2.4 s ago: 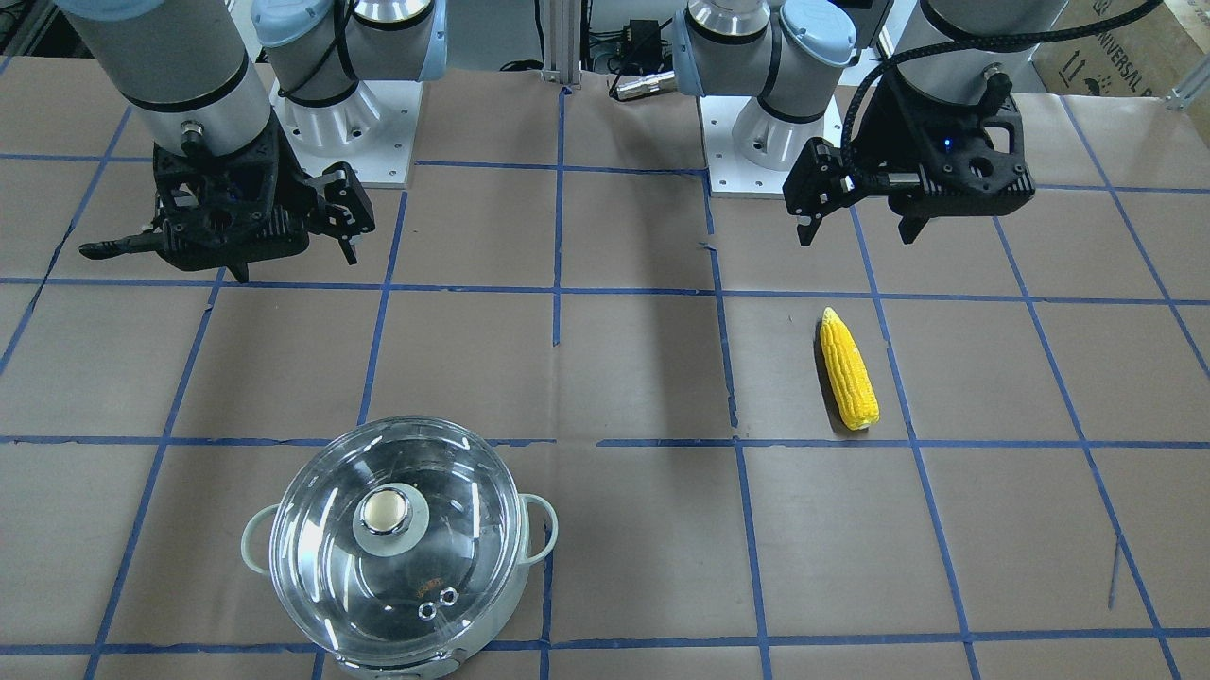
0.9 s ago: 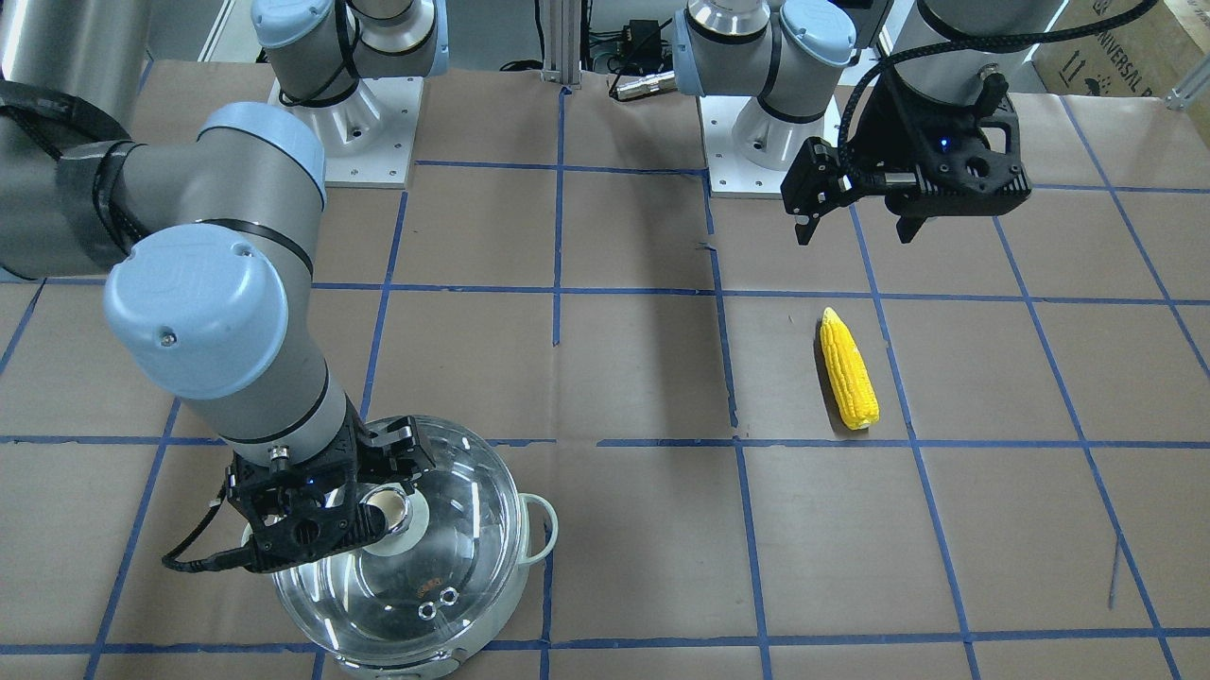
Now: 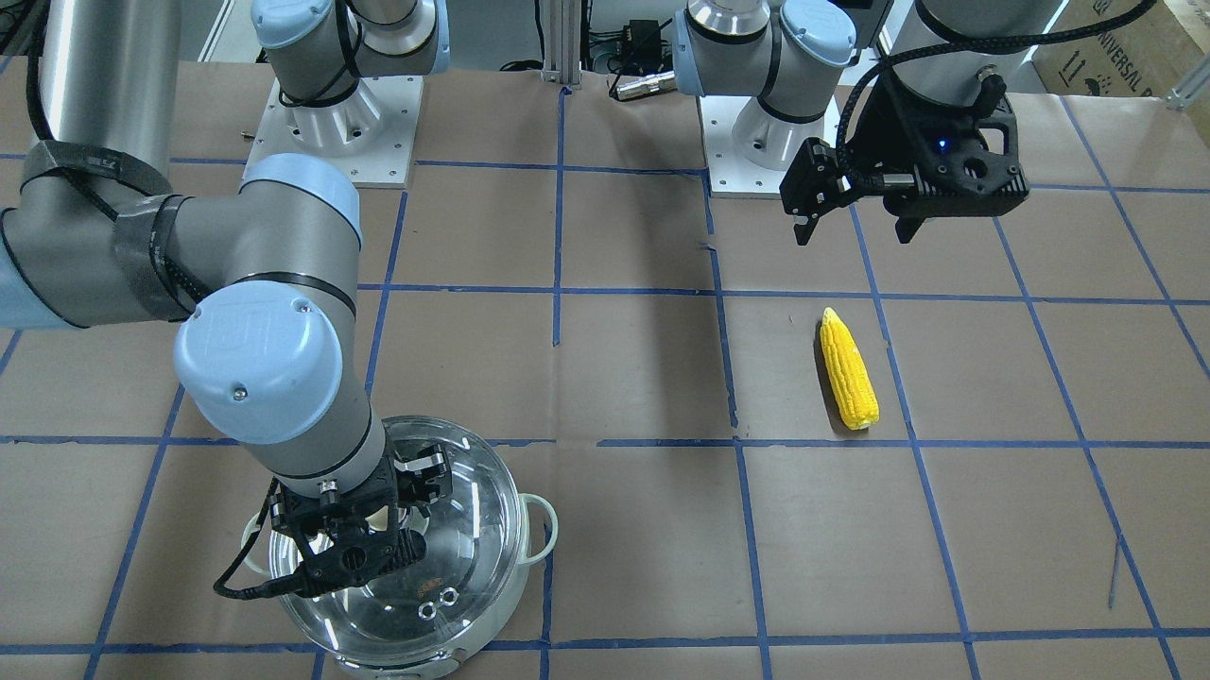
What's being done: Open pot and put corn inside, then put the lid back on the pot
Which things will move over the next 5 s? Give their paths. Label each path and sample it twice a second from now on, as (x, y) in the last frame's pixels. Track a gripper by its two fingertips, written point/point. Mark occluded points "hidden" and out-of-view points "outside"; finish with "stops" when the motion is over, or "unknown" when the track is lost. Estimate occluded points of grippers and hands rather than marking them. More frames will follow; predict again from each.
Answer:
glass pot lid: (397, 535) (372, 480) (346, 426) (324, 343) (324, 329) (325, 316) stops
yellow corn cob: (847, 370) (847, 370) (847, 370) (847, 370) (847, 370) (847, 370) (832, 382) (815, 396) (800, 408) hidden hidden
robot's left gripper: (897, 237)/(803, 239) (896, 237)/(803, 239) (895, 237)/(802, 239) (875, 276)/(792, 276) (885, 331)/(815, 331) (892, 370)/(830, 371) (874, 390)/(827, 391) (853, 400)/(831, 400) (795, 438)/(773, 436) (680, 474)/(654, 471) (537, 543)/(509, 541)
robot's right gripper: (421, 506)/(352, 528) (407, 493)/(358, 508) (371, 401)/(315, 417) (339, 288)/(282, 301) (341, 267)/(286, 279) (342, 274)/(288, 286) stops

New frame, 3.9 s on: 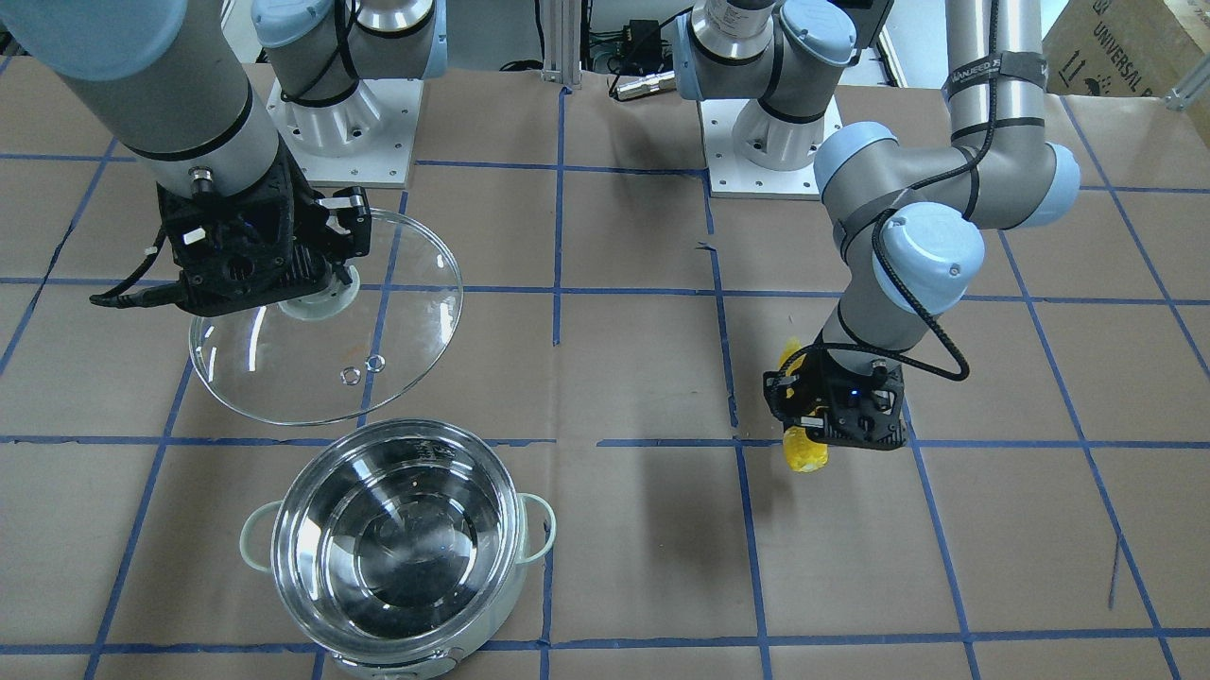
glass pot lid: (327, 317) (326, 317) (324, 317) (323, 324) (322, 346) (322, 368) (330, 402) (359, 462) (388, 521) (397, 545) (395, 546)
yellow corn cob: (800, 408) hidden hidden hidden hidden hidden (388, 557) stops
robot's left gripper: (808, 432)/(785, 430) (700, 467)/(675, 463) (559, 533)/(530, 531) (461, 575)/(435, 573) (461, 585)/(421, 583) (501, 581)/(406, 575) (596, 558)/(499, 550) (758, 479)/(663, 480) (864, 343)/(772, 344) (896, 266)/(803, 269) (894, 264)/(802, 267)
robot's right gripper: (343, 278)/(288, 291) (343, 277)/(289, 290) (342, 278)/(288, 291) (340, 278)/(286, 291) (334, 281)/(280, 294) (332, 290)/(279, 302) (346, 368)/(292, 382) (396, 458)/(343, 475) (414, 508)/(363, 526) stops

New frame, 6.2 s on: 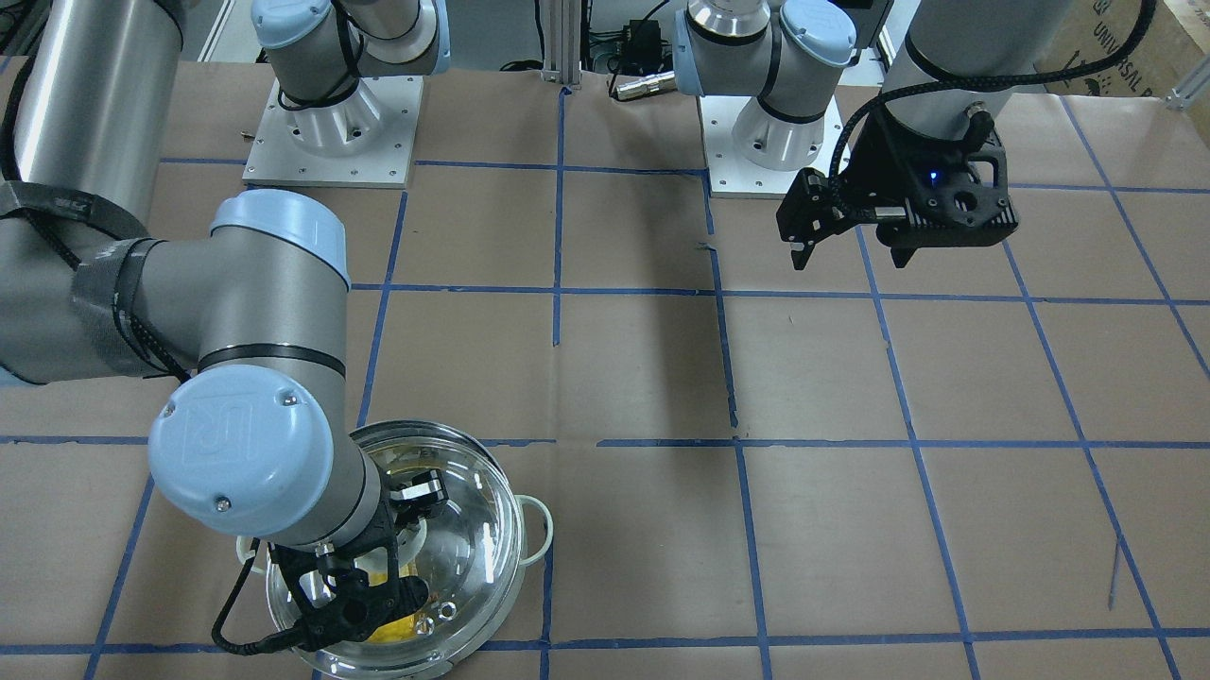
robot's right gripper: (409, 519)/(360, 537) (411, 518)/(361, 536) (411, 511)/(361, 529) (409, 504)/(360, 521) (408, 505)/(359, 522) (409, 506)/(360, 523) (405, 508)/(356, 525) (416, 504)/(342, 529) (425, 500)/(335, 531) (437, 498)/(345, 529) (448, 494)/(358, 525)

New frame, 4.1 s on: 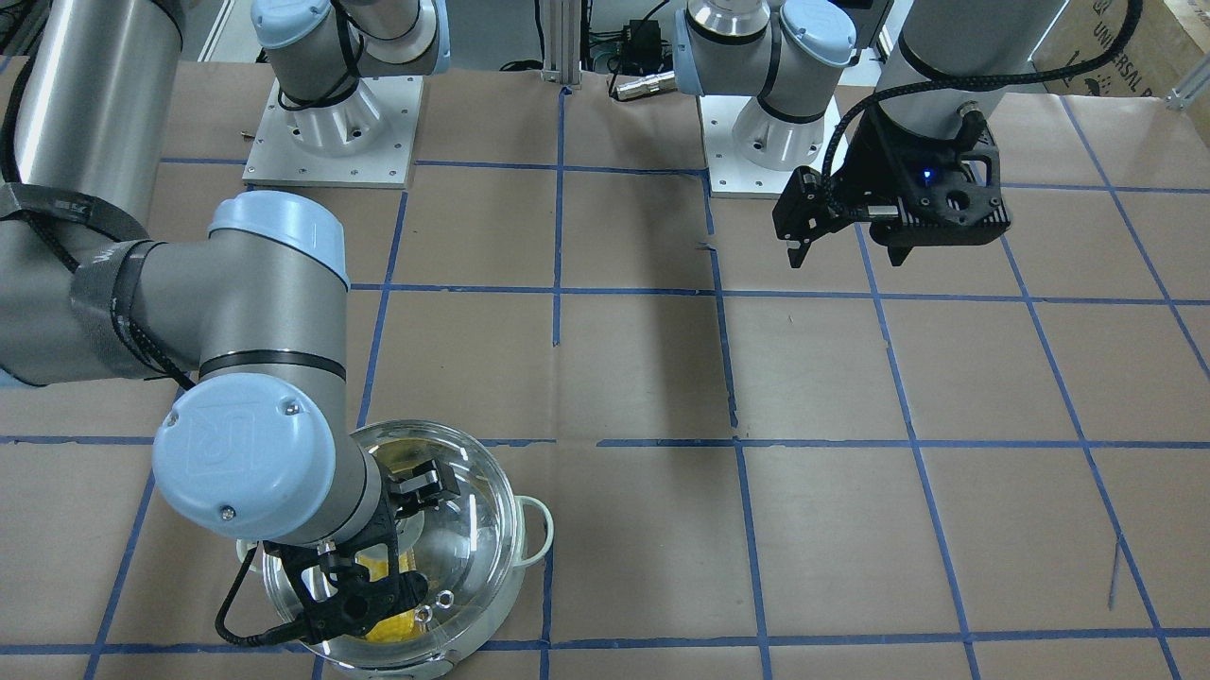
robot's right gripper: (426, 500)/(335, 531) (438, 498)/(347, 528) (450, 495)/(360, 525) (453, 497)/(363, 528) (445, 500)/(354, 533) (454, 513)/(361, 550) (462, 517)/(371, 553) (467, 516)/(377, 553) stops

